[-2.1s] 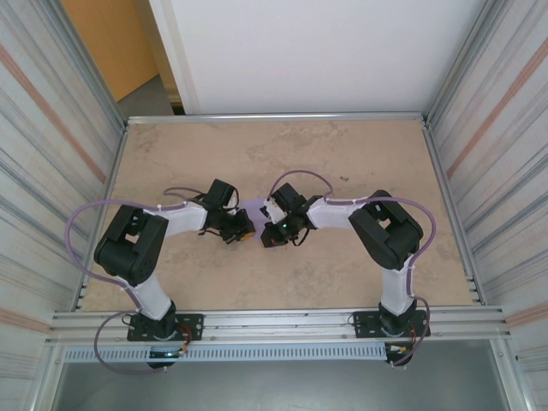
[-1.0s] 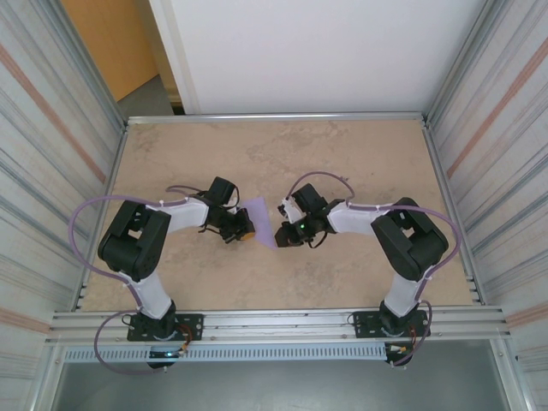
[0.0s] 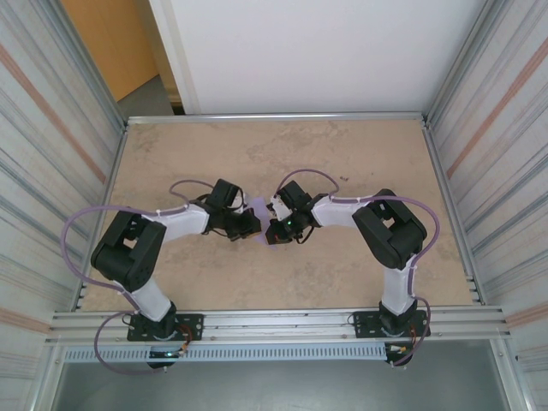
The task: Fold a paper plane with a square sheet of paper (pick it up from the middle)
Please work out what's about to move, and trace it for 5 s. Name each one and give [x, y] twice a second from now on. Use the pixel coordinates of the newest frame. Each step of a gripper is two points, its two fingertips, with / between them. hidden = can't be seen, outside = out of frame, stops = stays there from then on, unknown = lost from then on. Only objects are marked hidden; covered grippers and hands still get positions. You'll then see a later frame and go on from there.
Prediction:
robot's left gripper: [261, 231]/[262, 230] [260, 235]/[260, 235] [245, 226]/[246, 226] [231, 216]/[234, 214] [241, 232]/[246, 228] [242, 233]/[248, 227] [247, 228]/[251, 224] [250, 226]/[253, 222] [250, 225]/[251, 224] [250, 220]/[251, 219] [250, 220]/[251, 219]
robot's right gripper: [268, 241]/[268, 241] [268, 242]/[268, 242] [269, 241]/[269, 241] [267, 234]/[271, 234] [263, 225]/[268, 226] [266, 229]/[270, 229] [267, 229]/[271, 229] [267, 228]/[271, 229] [269, 220]/[279, 219] [259, 235]/[268, 228] [257, 231]/[264, 224]

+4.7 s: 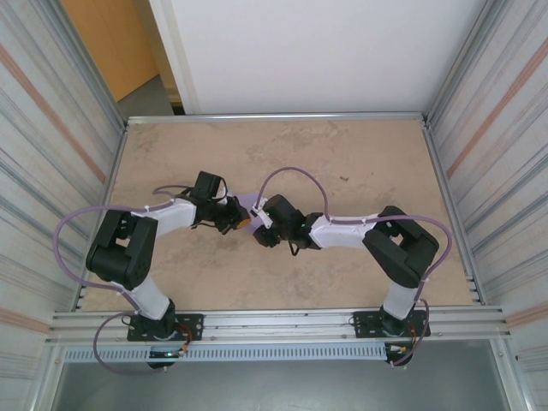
purple folded paper: [253, 214] [253, 214] [253, 214] [250, 217] [246, 223] [241, 226] stops
robot's left gripper: [250, 220]/[251, 219] [250, 220]/[251, 219] [250, 220]/[251, 219] [241, 215]/[245, 210] [226, 219]/[233, 210] [234, 232]/[238, 228] [235, 237]/[237, 235] [235, 237]/[237, 235] [236, 232]/[241, 228] [236, 235]/[244, 229] [236, 232]/[245, 226]
robot's right gripper: [258, 232]/[265, 225] [256, 232]/[263, 225] [256, 232]/[262, 226] [258, 231]/[260, 229] [259, 231]/[259, 231] [253, 233]/[253, 233] stops

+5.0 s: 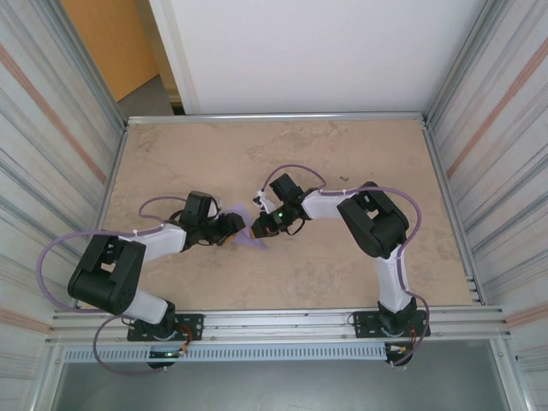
robot's left gripper: [236, 232]/[245, 226] [236, 230]/[245, 224] [237, 232]/[245, 225] [237, 231]/[246, 225] [237, 232]/[246, 225] [237, 232]/[247, 225] [237, 231]/[248, 223] [237, 222]/[249, 214] [244, 221]/[246, 220] stops

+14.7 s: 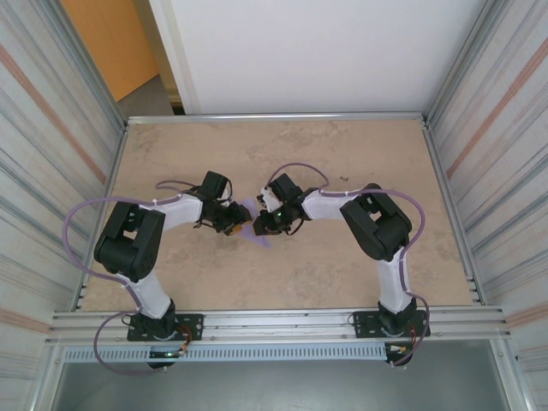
robot's left gripper: [242, 228]/[250, 222] [242, 227]/[252, 220] [241, 223]/[249, 217] [251, 216]/[253, 215] [252, 216]/[254, 215] stops
robot's right gripper: [254, 233]/[257, 233] [254, 230]/[255, 230] [255, 229]/[255, 229] [256, 231]/[256, 231] [257, 234]/[257, 234] [255, 232]/[258, 234] [262, 225]/[269, 227] [257, 231]/[268, 230] [260, 232]/[268, 231] stops

